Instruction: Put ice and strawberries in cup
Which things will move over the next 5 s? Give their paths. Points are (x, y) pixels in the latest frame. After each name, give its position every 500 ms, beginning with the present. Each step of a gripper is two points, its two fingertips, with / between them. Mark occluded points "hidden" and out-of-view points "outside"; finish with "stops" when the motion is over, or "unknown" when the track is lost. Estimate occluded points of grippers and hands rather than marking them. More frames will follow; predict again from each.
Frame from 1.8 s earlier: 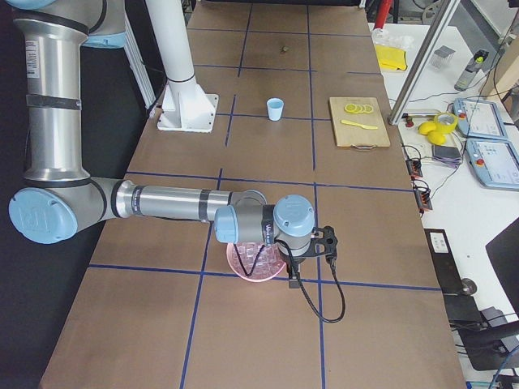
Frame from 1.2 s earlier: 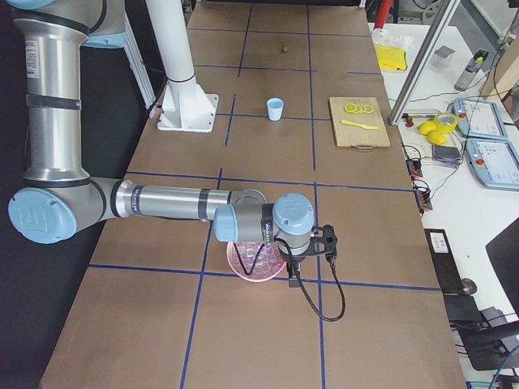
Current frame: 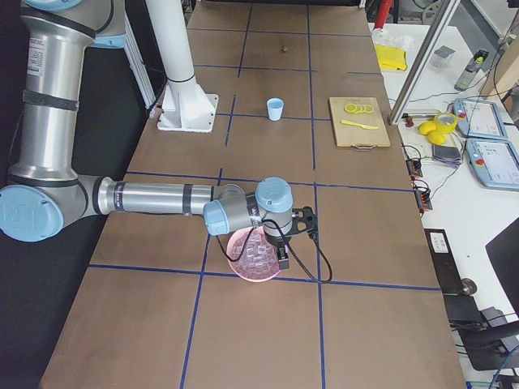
robot's right gripper: (278, 238)/(283, 264) (270, 237)/(275, 258) (268, 233)/(275, 250) (267, 233)/(274, 249) (264, 235)/(271, 250) (262, 238)/(269, 252) (261, 240)/(267, 254) (260, 241)/(266, 254) (260, 242)/(265, 255) (260, 243)/(265, 254) (262, 244)/(264, 250)

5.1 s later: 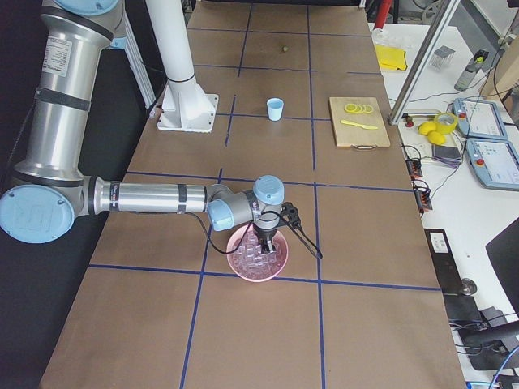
clear ice cube: (268, 252) (279, 219) (289, 185) (291, 147) (287, 108) (279, 94) (277, 94) (276, 98) hidden hidden hidden
robot's right gripper: (262, 243)/(265, 248) (266, 226)/(268, 231) (280, 189)/(282, 194) (297, 140)/(299, 145) (284, 106)/(285, 110) (279, 90)/(279, 94) (275, 93)/(275, 96) (275, 97)/(275, 100) (275, 98)/(275, 103) (276, 93)/(277, 103) (281, 96)/(281, 109)

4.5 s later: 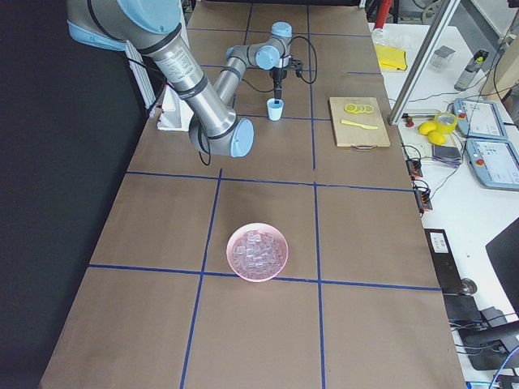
robot's right gripper: (276, 91)/(277, 103) (281, 97)/(281, 110) (284, 124)/(285, 138) (282, 168)/(286, 187) (269, 203)/(275, 226) (263, 227)/(266, 252) (256, 233)/(257, 257) (251, 239)/(251, 260) (248, 243)/(249, 262) stops

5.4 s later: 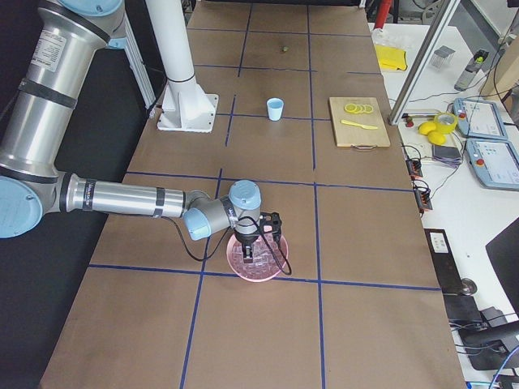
clear ice cube: (248, 261) (248, 258) (247, 255) (247, 251) (263, 229) (279, 206) (284, 164) (286, 118) (284, 99) (279, 100) (275, 101)
robot's right gripper: (248, 245)/(248, 260) (248, 245)/(248, 261) (248, 250)/(248, 257) (247, 244)/(247, 251) (248, 229)/(249, 236) (280, 198)/(281, 205) (298, 135)/(299, 140) (287, 101)/(287, 105) (278, 97)/(278, 100) (275, 99)/(275, 103) (274, 99)/(274, 103)

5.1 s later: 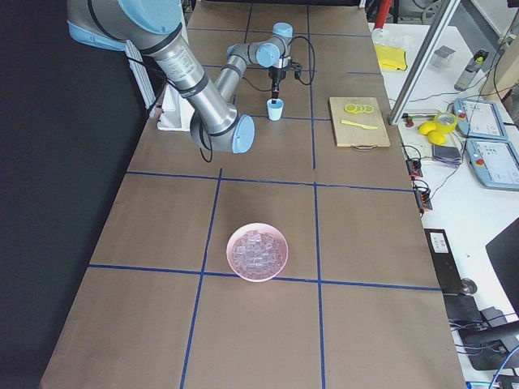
robot's right gripper: (274, 99)/(274, 103) (273, 92)/(273, 103) (276, 86)/(275, 98) (277, 101)/(277, 115) (268, 143)/(270, 159) (262, 196)/(267, 216) (257, 240)/(262, 264) (257, 245)/(261, 269) (256, 249)/(260, 269) (257, 254)/(261, 270) (256, 255)/(259, 272)

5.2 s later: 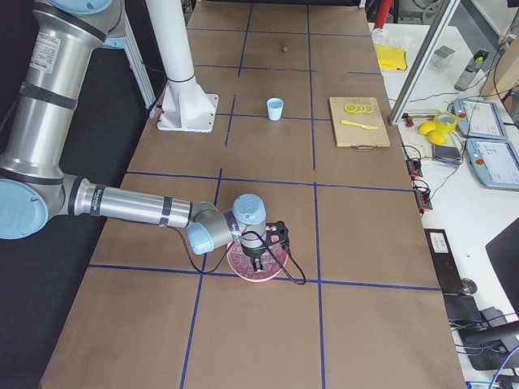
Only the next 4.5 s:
clear ice cube: (259, 270) (262, 249) (266, 229) (269, 203) (271, 162) (272, 122) (274, 101) (275, 100) hidden hidden
robot's right gripper: (255, 256)/(259, 273) (258, 259)/(260, 266) (262, 242)/(263, 248) (272, 196)/(273, 202) (283, 145)/(284, 150) (277, 109)/(277, 113) (272, 97)/(272, 100) (274, 98)/(275, 101) (275, 99)/(275, 102) (274, 93)/(274, 103)

